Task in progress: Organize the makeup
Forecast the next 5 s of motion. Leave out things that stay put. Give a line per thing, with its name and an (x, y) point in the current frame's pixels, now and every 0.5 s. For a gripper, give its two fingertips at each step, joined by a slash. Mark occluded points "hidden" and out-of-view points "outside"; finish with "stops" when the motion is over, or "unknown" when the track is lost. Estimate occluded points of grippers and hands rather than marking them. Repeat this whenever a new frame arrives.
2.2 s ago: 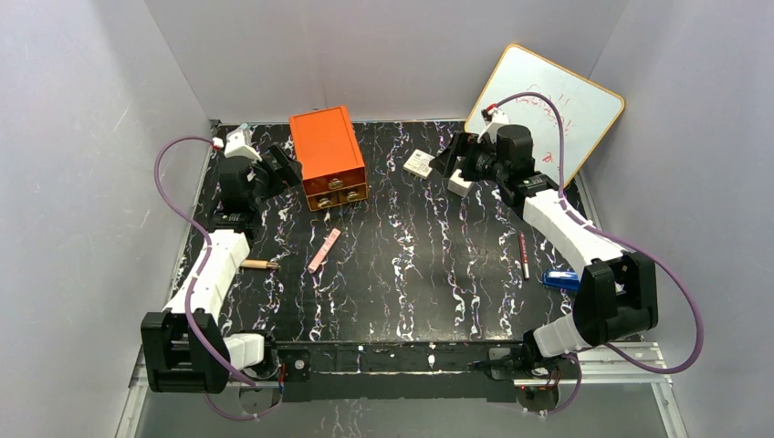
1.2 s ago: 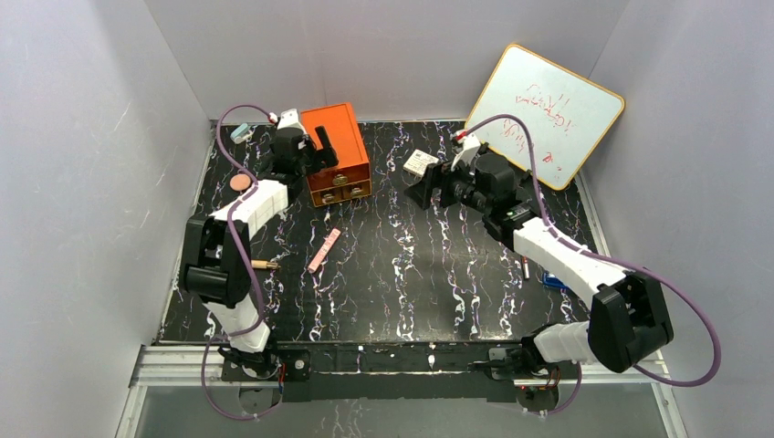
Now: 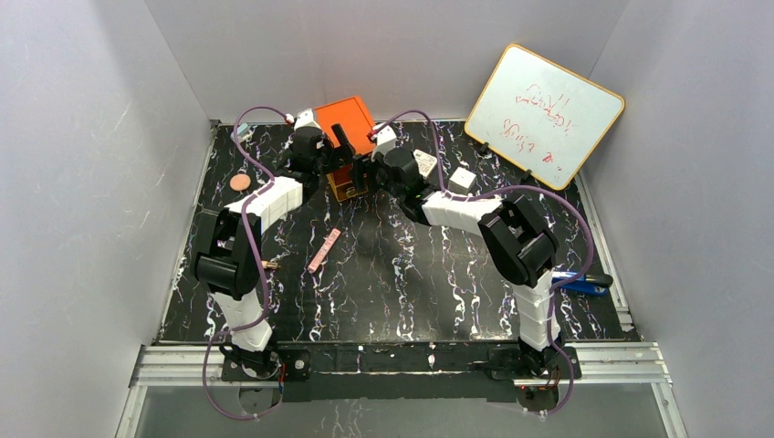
wide clear drawer: (353, 156) (353, 154) (354, 153) (358, 162) (368, 179) (373, 187) stops
small white cube box: (462, 180) (462, 180) (462, 180) (462, 180) (462, 180) (462, 180) (462, 181) (459, 182) (456, 184) (456, 185) (444, 156)
robot's right gripper: (348, 171)/(369, 162) (354, 170)/(368, 164) (355, 169)/(368, 164) (363, 180)/(377, 174) (374, 200)/(388, 194) (378, 209)/(395, 202) (393, 165)/(428, 162) (459, 151)/(484, 167) (448, 172)/(469, 187) (451, 175)/(469, 187) (429, 112)/(451, 119)

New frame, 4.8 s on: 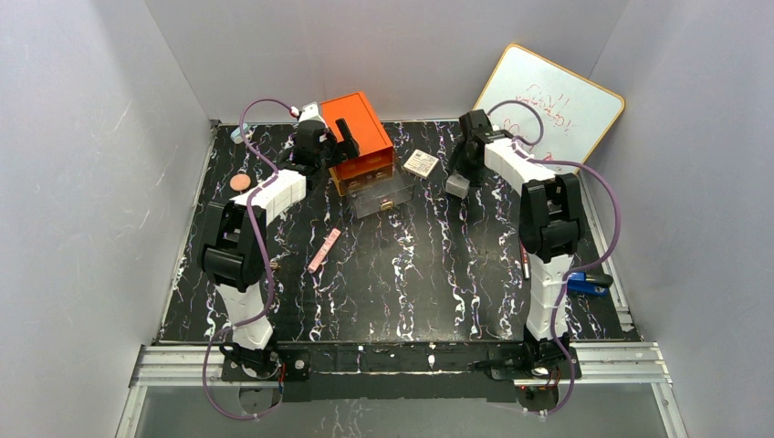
small white cube box: (457, 185) (428, 121) (393, 135) (381, 156) (382, 177) (384, 180) (387, 187) stops
robot's left gripper: (333, 154)/(360, 145) (307, 157)/(336, 149) (279, 149)/(311, 139) (280, 155)/(312, 145) (280, 155)/(312, 145) (280, 155)/(312, 146) (280, 155)/(312, 146) (281, 158)/(312, 149) (281, 160)/(312, 150) (287, 162)/(317, 152) (290, 157)/(320, 147)
robot's right gripper: (450, 173)/(470, 183) (422, 105)/(445, 111) (373, 125)/(394, 122) (365, 146)/(384, 139) (369, 178)/(386, 170) (372, 178)/(390, 171) (374, 178)/(393, 170) (371, 164)/(399, 154) (434, 104)/(462, 116) (404, 149)/(430, 162) (415, 156)/(442, 166)

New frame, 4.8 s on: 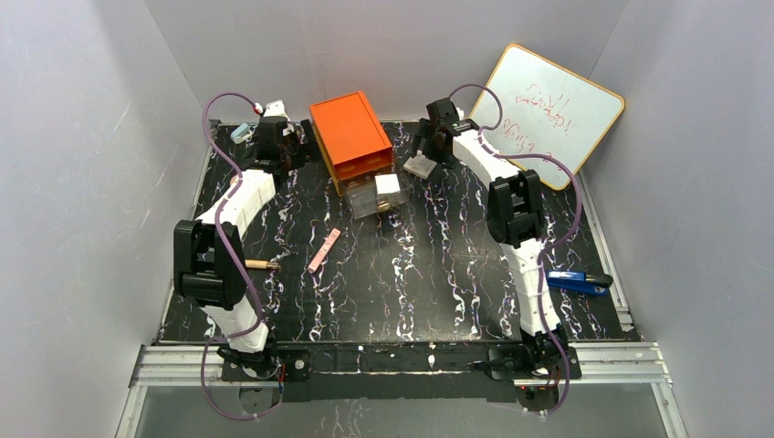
flat white printed box: (420, 163) (420, 164) (418, 165) (419, 166) (429, 167) (442, 170) (451, 154) (416, 144) (371, 162) (358, 182) (358, 188)
robot's right gripper: (414, 155)/(440, 165) (412, 156)/(438, 166) (409, 156)/(436, 163) (407, 164)/(435, 164) (418, 167)/(446, 168) (432, 171)/(458, 173) (440, 168)/(467, 170) (411, 125)/(441, 125) (360, 165)/(389, 158) (344, 185)/(372, 177) (345, 192)/(372, 183)

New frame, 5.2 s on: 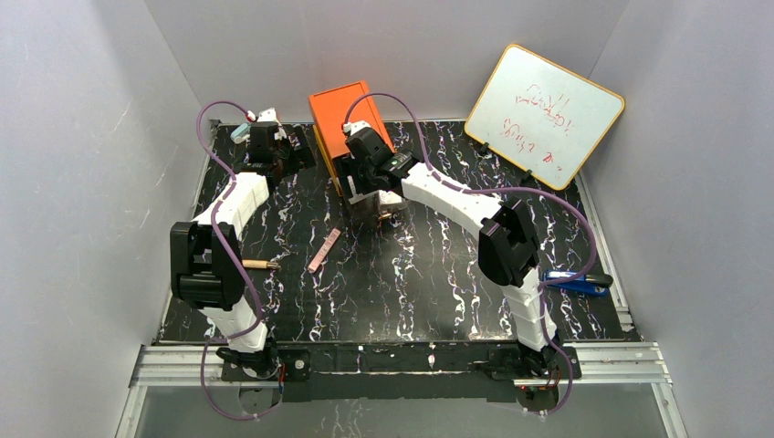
wide clear drawer: (375, 200) (375, 194) (375, 192) (375, 192) (375, 193) (374, 192) (374, 192) (372, 191) (361, 167) (358, 157) (356, 150)
flat white printed box: (358, 188) (358, 183) (359, 182) (359, 183) (360, 192) (359, 191) (359, 191) (358, 190) (347, 171) hidden hidden
robot's left gripper: (286, 166)/(314, 155) (285, 166)/(313, 155) (285, 166)/(313, 155) (285, 166)/(314, 155) (285, 166)/(314, 155) (285, 166)/(314, 155) (284, 168)/(313, 157) (283, 170)/(312, 159) (283, 170)/(312, 159) (283, 170)/(312, 159) (293, 132)/(321, 121)
robot's right gripper: (344, 190)/(372, 181) (345, 183)/(373, 173) (351, 179)/(379, 168) (351, 183)/(379, 173) (345, 177)/(377, 165) (369, 172)/(403, 159) (390, 231)/(422, 218) (372, 220)/(402, 207) (360, 185)/(389, 174) (350, 173)/(378, 164) (360, 195)/(388, 186)

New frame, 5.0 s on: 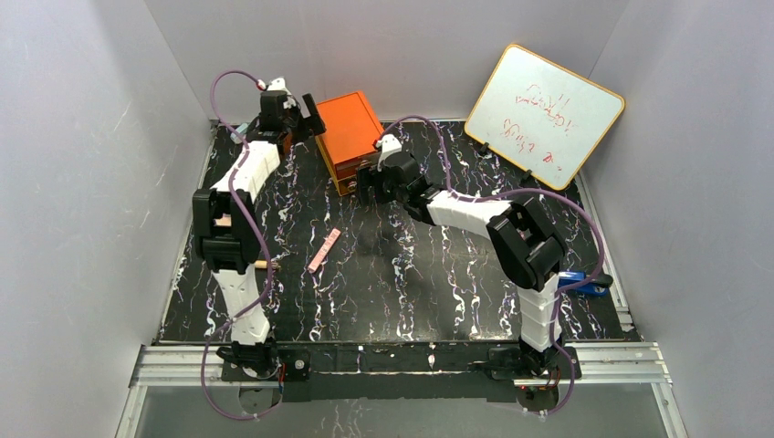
narrow clear drawer: (345, 172) (345, 172) (345, 172) (345, 172) (345, 172) (352, 187) (359, 205) (362, 211) stops
robot's left gripper: (299, 132)/(326, 121) (317, 125)/(346, 118) (319, 129)/(347, 122) (320, 130)/(348, 122) (320, 131)/(348, 122) (320, 131)/(348, 122) (319, 130)/(347, 123) (311, 130)/(340, 123) (303, 131)/(332, 123) (296, 133)/(324, 126) (286, 139)/(315, 131)
robot's right gripper: (356, 191)/(384, 183) (346, 194)/(372, 187) (346, 185)/(365, 182) (340, 188)/(359, 184) (346, 186)/(360, 184) (351, 195)/(365, 193) (365, 221)/(379, 217) (369, 229)/(387, 224) (366, 216)/(390, 212) (312, 203)/(338, 208) (306, 219)/(329, 227)

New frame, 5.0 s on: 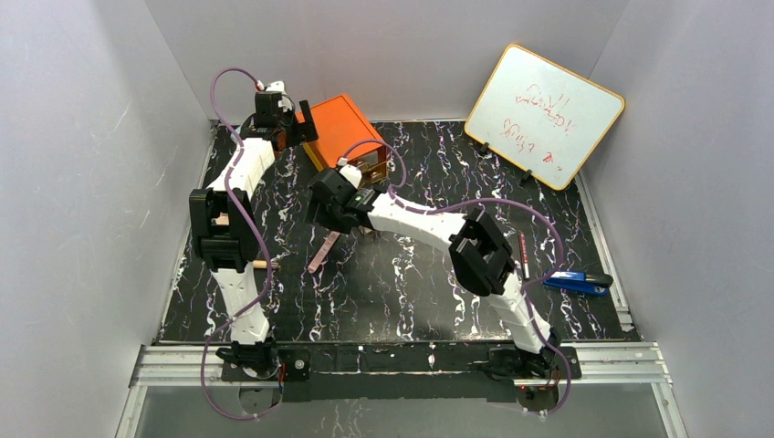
slim pink makeup stick: (324, 250) (324, 250) (324, 250) (321, 250) (322, 241) (326, 215) (339, 201) (348, 202) (355, 207) stops
robot's right gripper: (307, 219)/(331, 227) (312, 233)/(331, 240) (315, 240)/(333, 246) (316, 248)/(327, 251) (316, 249)/(321, 251) (319, 223)/(323, 224) (349, 196)/(354, 196) (362, 180)/(367, 180) (359, 191)/(365, 191) (349, 197)/(362, 195) (340, 199)/(361, 193)

